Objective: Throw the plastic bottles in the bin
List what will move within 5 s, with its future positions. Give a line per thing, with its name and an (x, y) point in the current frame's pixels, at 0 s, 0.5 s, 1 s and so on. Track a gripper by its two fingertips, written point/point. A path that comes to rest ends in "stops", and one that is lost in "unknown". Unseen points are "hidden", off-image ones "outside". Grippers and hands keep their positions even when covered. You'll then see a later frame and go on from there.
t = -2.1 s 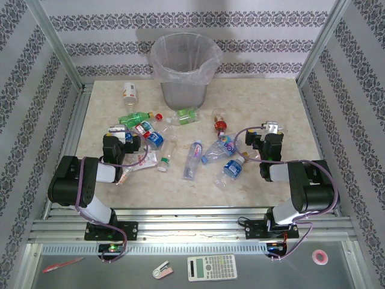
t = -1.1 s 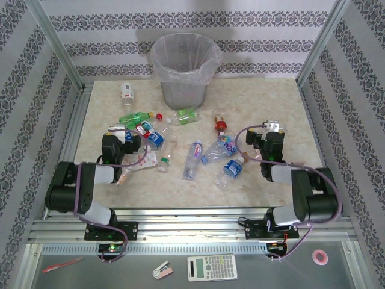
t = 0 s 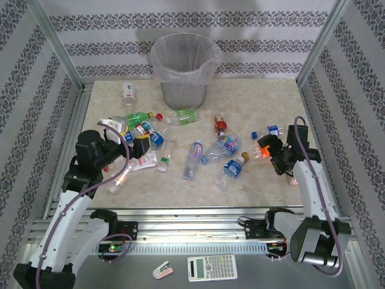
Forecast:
orange-label bottle with gold cap: (260, 152) (260, 152) (260, 153) (261, 156) (257, 144) (252, 130) (245, 111) (225, 78) (213, 55) (205, 39) (192, 42)
robot's left gripper: (128, 128)/(148, 136) (140, 134)/(158, 146) (139, 135)/(157, 148) (139, 136)/(158, 149) (141, 135)/(159, 145) (143, 133)/(161, 142) (146, 131)/(164, 139) stops
robot's right gripper: (261, 144)/(272, 163) (260, 143)/(268, 162) (260, 146)/(267, 161) (261, 148)/(267, 158) (264, 144)/(270, 154) (264, 138)/(269, 147) (240, 103)/(246, 111) (220, 63)/(226, 71) (215, 66)/(221, 74) (218, 93)/(224, 101) (197, 18)/(202, 36)

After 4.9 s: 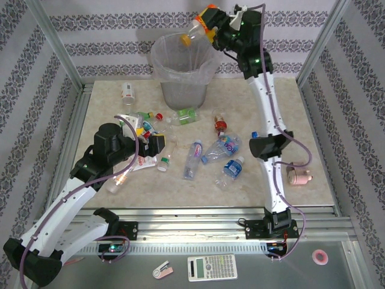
orange-label bottle with gold cap: hidden hidden (106, 204) (99, 212) (99, 212) (99, 212) (100, 212) (101, 211) (105, 190) (116, 160) (145, 116)
clear bottle with orange-and-white strip label: (120, 177) (118, 178) (114, 179) (109, 178) stops
robot's left gripper: (144, 129)/(164, 136) (143, 130)/(163, 135) (138, 153)/(159, 149) (126, 170)/(148, 163) (101, 190)/(119, 172) (94, 208)/(107, 190) (87, 215)/(95, 196) (94, 219)/(101, 199) (98, 194)/(100, 186) (95, 165)/(99, 155) (146, 109)/(152, 102)
robot's right gripper: (203, 16)/(207, 30) (196, 39)/(205, 56) (195, 94)/(210, 105) (192, 145)/(209, 151) (189, 148)/(206, 152) (195, 145)/(211, 149) (195, 145)/(210, 149) (195, 144)/(210, 149) (193, 139)/(208, 143) (198, 134)/(214, 139) (216, 123)/(231, 131)

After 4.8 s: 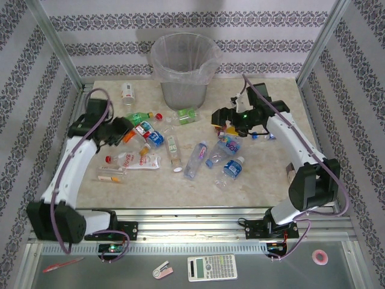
orange-label bottle with gold cap: (134, 140) (161, 79) hidden hidden hidden hidden hidden hidden hidden hidden hidden
blue-label bottle with white cap: (230, 172) (230, 172) (230, 172) (230, 172) (230, 172) (234, 174) (233, 130) (227, 86) hidden hidden hidden
robot's left gripper: (124, 136)/(131, 128) (156, 93)/(161, 85) (165, 51)/(170, 30) (124, 62)/(141, 43) (125, 142)/(146, 134) (131, 142)/(152, 138) (141, 133)/(161, 130) (147, 129)/(166, 125) (152, 131)/(171, 125) (155, 145)/(174, 137) (162, 149)/(182, 144)
robot's right gripper: (211, 124)/(226, 132) (222, 125)/(237, 134) (224, 126)/(238, 135) (223, 134)/(239, 142) (227, 166)/(244, 173) (225, 171)/(240, 180) (224, 142)/(233, 149) (220, 95)/(227, 104) (203, 15)/(208, 33) (208, 38)/(217, 55) (209, 92)/(222, 103)

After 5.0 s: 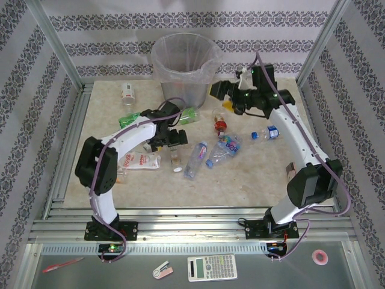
clear tea bottle with white cap and green label: (174, 152) (173, 153) (174, 149) (174, 131) (169, 111) (158, 115) (161, 91) (177, 42) hidden hidden hidden
robot's left gripper: (162, 148)/(182, 144) (162, 147)/(181, 145) (168, 147)/(177, 147) (170, 121)/(179, 118) (164, 101)/(172, 95) (149, 106)/(158, 100) (140, 109)/(148, 102) (160, 31)/(168, 12) (142, 44)/(157, 27) (163, 90)/(184, 84) (155, 106)/(177, 103)
robot's right gripper: (209, 93)/(222, 104) (216, 116)/(229, 124) (219, 119)/(232, 129) (221, 120)/(235, 130) (221, 120)/(234, 130) (224, 119)/(237, 129) (224, 120)/(236, 130) (223, 118)/(234, 128) (227, 125)/(242, 135) (226, 144)/(243, 154) (223, 144)/(237, 154)

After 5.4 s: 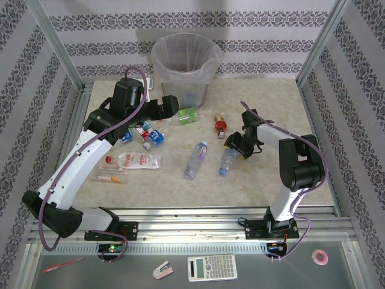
wide blue-capped bottle with colourful label: (231, 157) (228, 132) (225, 108) (233, 118) (219, 87) (191, 47) (194, 68) stops
robot's left gripper: (155, 107)/(176, 104) (154, 113)/(175, 110) (151, 119)/(173, 116) (143, 122)/(165, 117) (139, 122)/(160, 116) (139, 135)/(158, 127) (133, 152)/(152, 141) (134, 162)/(151, 148) (136, 176)/(149, 158) (136, 173)/(146, 155) (138, 171)/(147, 157)
robot's right gripper: (227, 148)/(237, 155) (231, 148)/(238, 152) (223, 97)/(228, 102) (231, 104)/(235, 110) (226, 83)/(230, 90) (213, 22)/(218, 40) (220, 51)/(229, 66) (220, 86)/(231, 98) (218, 94)/(229, 103) (209, 104)/(221, 112) (209, 105)/(220, 112)

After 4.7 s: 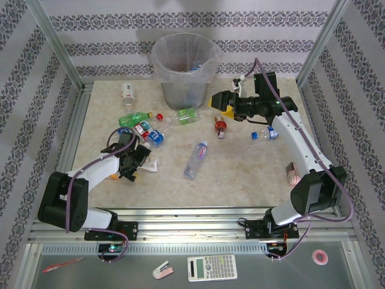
white Coca-Cola bottle with red cap: (135, 160) (140, 159) (143, 158) (146, 148) (150, 123) (154, 98) (152, 88) (169, 51) (182, 64) stops
robot's left gripper: (137, 173)/(147, 155) (140, 167)/(146, 158) (144, 164)/(149, 158) (145, 161)/(147, 159) (142, 145)/(144, 144) (157, 99)/(158, 98) (151, 89)/(153, 87) (152, 52)/(163, 33) (133, 53)/(149, 37) (135, 95)/(153, 84) (126, 116)/(145, 107)
robot's right gripper: (209, 105)/(220, 112) (208, 105)/(220, 113) (208, 106)/(219, 114) (208, 107)/(219, 114) (209, 106)/(221, 115) (214, 106)/(226, 114) (217, 108)/(229, 117) (217, 109)/(229, 118) (221, 121)/(237, 130) (219, 123)/(237, 130) (217, 115)/(235, 120)

